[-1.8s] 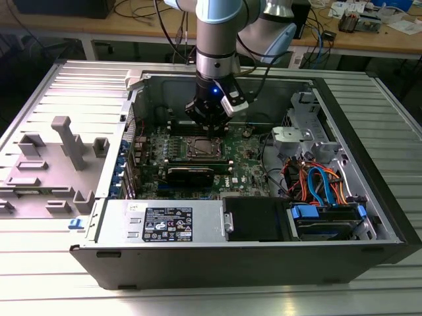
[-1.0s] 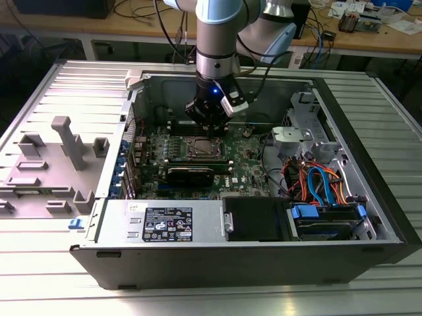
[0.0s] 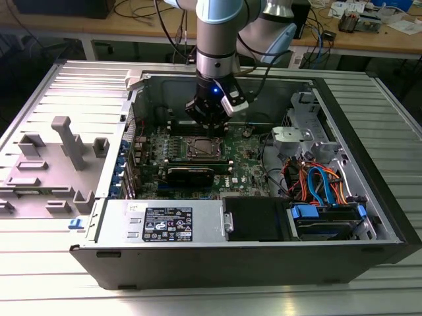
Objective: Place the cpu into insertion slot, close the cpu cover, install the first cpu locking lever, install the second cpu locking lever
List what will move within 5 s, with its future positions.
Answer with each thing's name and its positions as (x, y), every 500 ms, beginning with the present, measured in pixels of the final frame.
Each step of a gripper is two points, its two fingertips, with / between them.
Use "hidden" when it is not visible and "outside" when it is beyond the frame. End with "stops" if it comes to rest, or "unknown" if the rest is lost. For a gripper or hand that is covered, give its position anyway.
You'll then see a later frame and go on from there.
gripper: (210, 134)/(210, 134) (210, 133)/(210, 133) (210, 135)/(210, 135) (210, 135)/(210, 135) (211, 135)/(210, 135) (211, 136)/(210, 136) (211, 138)/(210, 138) (211, 139)/(211, 139) (211, 139)/(211, 139) (211, 141)/(211, 141) (211, 143)/(211, 143)

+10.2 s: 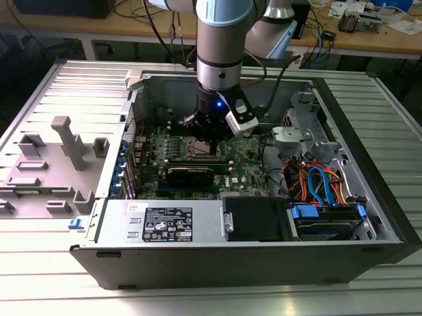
gripper: (213, 150)/(212, 150) (210, 152)/(210, 152) (210, 152)/(210, 152) (210, 152)/(210, 152) (210, 152)/(210, 152) (208, 152)/(208, 152) (202, 151)/(202, 151) (201, 152)/(201, 152) (199, 153)/(198, 153) (196, 152)/(195, 152) (194, 152)/(194, 152)

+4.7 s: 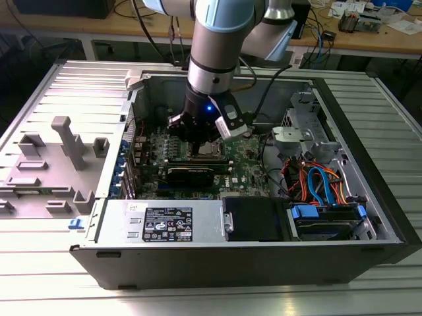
gripper: (195, 152)/(195, 152) (191, 155)/(190, 155) (189, 156)/(188, 156) stops

